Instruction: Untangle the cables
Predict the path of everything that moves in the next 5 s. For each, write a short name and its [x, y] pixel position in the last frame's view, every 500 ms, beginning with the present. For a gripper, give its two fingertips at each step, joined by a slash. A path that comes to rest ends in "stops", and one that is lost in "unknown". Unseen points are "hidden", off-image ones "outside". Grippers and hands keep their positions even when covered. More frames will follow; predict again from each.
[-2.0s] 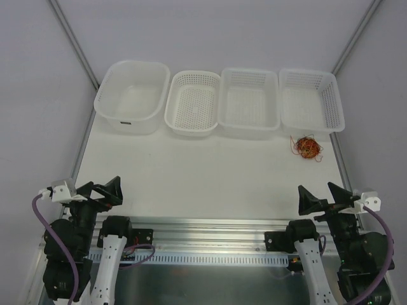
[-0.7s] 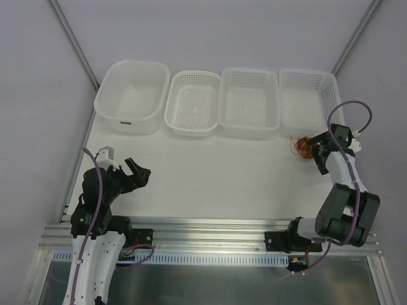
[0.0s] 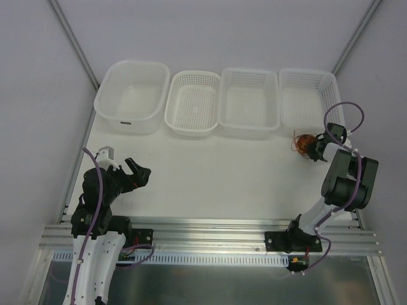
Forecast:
tangled cable bundle: [305, 146] [273, 154] [228, 171] [225, 177] [225, 177] [226, 177] [232, 172] [242, 164] [249, 159] [235, 172] [219, 181]
red-orange cable: [304, 145] [271, 155] [226, 173] [224, 179] [224, 179] [224, 179] [221, 175] [216, 167] [209, 163] [196, 174] [185, 182]
black cable: [306, 145] [273, 154] [228, 170] [225, 175] [225, 175] [226, 175] [232, 171] [242, 163] [249, 158] [235, 171] [219, 179]
yellow cable: [305, 146] [273, 155] [228, 172] [225, 177] [225, 177] [226, 177] [232, 173] [242, 165] [249, 160] [235, 173] [219, 181]
robot's left gripper: [129, 175]/[149, 169] [132, 174]/[151, 169] [146, 175]/[163, 173] [173, 184]/[190, 178] [199, 186]/[217, 178] [209, 188]/[213, 186] [211, 186]/[211, 185] [193, 173]/[193, 173] [163, 155]/[164, 154] [143, 149]/[144, 149] [147, 171]/[147, 171]
robot's right gripper: [307, 150]/[308, 152] [274, 155]/[274, 155] [232, 175]/[236, 175] [236, 170]/[255, 171] [242, 174]/[262, 172] [235, 176]/[255, 173] [224, 178]/[241, 175] [242, 173]/[244, 172] [261, 162]/[262, 162] [263, 164]/[265, 165] [246, 173]/[266, 173]

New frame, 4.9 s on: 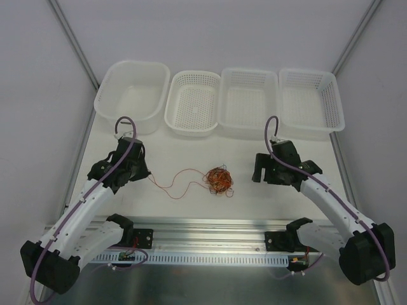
tangled cable bundle: [219, 180] [217, 182] [226, 180] [276, 166] [275, 160] [263, 181] [261, 186] [261, 186] [261, 186] [261, 186] [252, 187]
red-orange cable: [185, 182] [183, 181] [179, 177] [154, 174] [117, 170] [128, 152] [127, 88] [125, 78] [129, 91] [133, 100] [135, 104]
black cable: [219, 179] [217, 180] [226, 179] [276, 166] [275, 160] [263, 181] [261, 186] [261, 186] [261, 186] [261, 186] [252, 186]
yellow cable: [219, 181] [217, 182] [226, 180] [276, 166] [275, 161] [263, 182] [261, 187] [261, 187] [261, 187] [261, 187] [252, 187]
robot's left gripper: [146, 171]/[147, 171] [144, 170]/[145, 169] [132, 164]/[133, 164] [98, 156]/[99, 156] [105, 150]/[106, 150] [101, 103]/[103, 102] [92, 31]/[93, 31] [86, 1]/[87, 0] [115, 66]/[128, 62] [120, 93]/[142, 84] [163, 169]/[181, 165]
robot's right gripper: [253, 178]/[273, 180] [215, 171]/[234, 165] [228, 178]/[232, 176] [283, 162]/[283, 162] [277, 159]/[278, 159] [251, 173]/[269, 176] [252, 170]/[273, 172] [252, 174]/[273, 175] [252, 174]/[273, 175] [256, 175]/[278, 177] [239, 189]/[258, 189]

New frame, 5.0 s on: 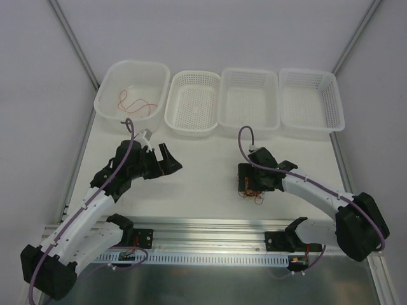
tangled cable bundle: [252, 187] [245, 184] [242, 182] [242, 182] [240, 182] [237, 180] [230, 177] [187, 164] [160, 166] [156, 170] [160, 172]
black cable: [252, 186] [245, 183] [242, 181] [242, 181] [241, 180] [240, 177] [238, 173] [231, 156] [233, 150] [235, 153] [219, 180]
yellow cable: [252, 187] [244, 184] [241, 183] [241, 183] [240, 182] [236, 181] [229, 178] [186, 165] [159, 167] [155, 171] [159, 172]
robot's left gripper: [163, 169]/[181, 165] [180, 184]/[200, 181] [206, 177]/[227, 175] [215, 182]/[235, 180] [221, 184]/[241, 181] [230, 187]/[239, 185] [220, 184]/[221, 184] [174, 173]/[175, 172] [142, 173]/[143, 173] [140, 176]/[141, 176] [143, 170]/[144, 169]
robot's right gripper: [239, 189]/[258, 189] [236, 182]/[253, 180] [251, 172]/[259, 172] [245, 169]/[250, 169] [247, 169]/[247, 169] [244, 169]/[244, 169] [255, 157]/[255, 157] [288, 140]/[288, 140] [318, 122]/[318, 122] [333, 120]/[333, 120] [285, 171]/[299, 173]

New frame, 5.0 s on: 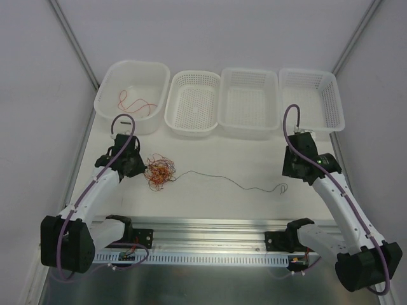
tangled cable bundle: [160, 172] [163, 174] [163, 174] [161, 171] [166, 162] [171, 161] [195, 170] [211, 175] [209, 176] [191, 172] [148, 158]
black cable: [219, 180] [221, 180] [221, 180] [219, 184] [230, 168] [242, 160] [249, 165] [253, 168] [251, 168] [247, 167] [237, 158]
yellow cable: [159, 172] [162, 175] [162, 175] [161, 171] [166, 163] [171, 162] [195, 170] [211, 176] [208, 177] [190, 173] [148, 158]
robot's left gripper: [142, 170]/[143, 169] [147, 170]/[148, 170] [147, 169]/[148, 169] [142, 168]/[143, 168] [150, 159]/[151, 158] [149, 164]/[153, 163] [150, 179]/[168, 171] [185, 179]/[204, 178] [203, 177]/[219, 179] [198, 175]/[199, 175] [142, 151]/[143, 150]
robot's right gripper: [288, 171]/[299, 172] [236, 171]/[252, 161] [203, 182]/[211, 170] [212, 179]/[212, 179] [251, 146]/[251, 146] [262, 137]/[262, 137] [255, 140]/[255, 140] [252, 142]/[252, 142] [253, 145]/[253, 145] [264, 147]/[264, 147] [293, 144]/[293, 144]

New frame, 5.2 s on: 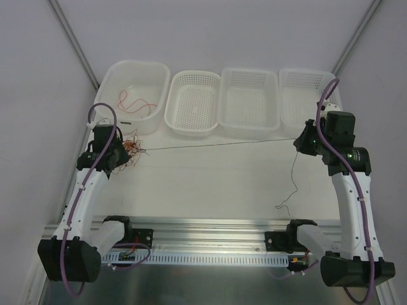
tangled cable bundle: [128, 151] [123, 157] [170, 166] [191, 178] [198, 186] [200, 186] [203, 186] [206, 185] [206, 185] [229, 173] [266, 165]
black cable: [233, 154] [236, 151] [248, 170] [246, 181] [243, 188] [243, 194] [244, 197] [245, 197] [245, 197] [263, 190] [287, 188]
yellow cable: [128, 151] [123, 157] [169, 166] [191, 178] [198, 187] [200, 187] [202, 186] [204, 185] [205, 185] [206, 169] [190, 158]
robot's left gripper: [123, 157]/[124, 157] [109, 165]/[110, 165] [160, 166]/[161, 166] [185, 183]/[204, 181] [176, 179]/[193, 178] [175, 182]/[190, 179] [170, 182]/[184, 178] [180, 181]/[189, 180] [191, 181]/[192, 181] [166, 159]/[166, 159] [106, 141]/[107, 140]
robot's right gripper: [296, 143]/[296, 143] [303, 135]/[303, 135] [277, 155]/[277, 155] [251, 155]/[265, 154] [224, 171]/[239, 166] [205, 177]/[219, 174] [216, 184]/[216, 184] [219, 183]/[219, 183] [219, 184]/[219, 184] [241, 177]/[241, 177] [284, 161]/[284, 161]

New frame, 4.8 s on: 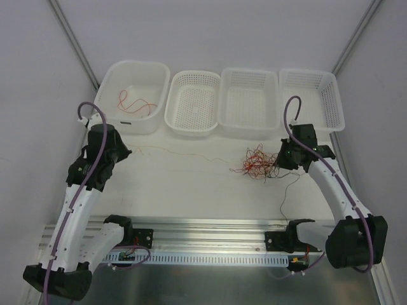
tangled cable bundle: [259, 164] [278, 166] [258, 173] [252, 177] [251, 178] [251, 178] [251, 178] [251, 178] [251, 178] [246, 177] [228, 172]
black cable: [284, 187] [294, 189] [281, 189] [272, 190] [270, 191] [270, 191] [270, 191] [270, 191] [270, 191] [268, 191] [251, 192]
yellow cable: [195, 156] [178, 160] [175, 153] [191, 131] [185, 108] [190, 74] [189, 89] [193, 100] [196, 108] stops
robot's left gripper: [124, 147]/[125, 147] [71, 140]/[71, 139] [96, 128]/[97, 128] [127, 110]/[127, 110] [149, 78]/[150, 78] [157, 45]/[157, 45] [166, 51]/[166, 50] [186, 83]/[186, 83] [177, 101]/[192, 96] [188, 138]/[209, 139] [174, 177]/[195, 178]
robot's right gripper: [275, 164]/[275, 164] [290, 162]/[290, 162] [274, 168]/[274, 168] [248, 169]/[267, 172] [245, 166]/[264, 166] [246, 168]/[266, 167] [248, 171]/[268, 170] [249, 172]/[269, 171] [250, 173]/[271, 172] [251, 176]/[268, 176] [217, 178]/[226, 175]

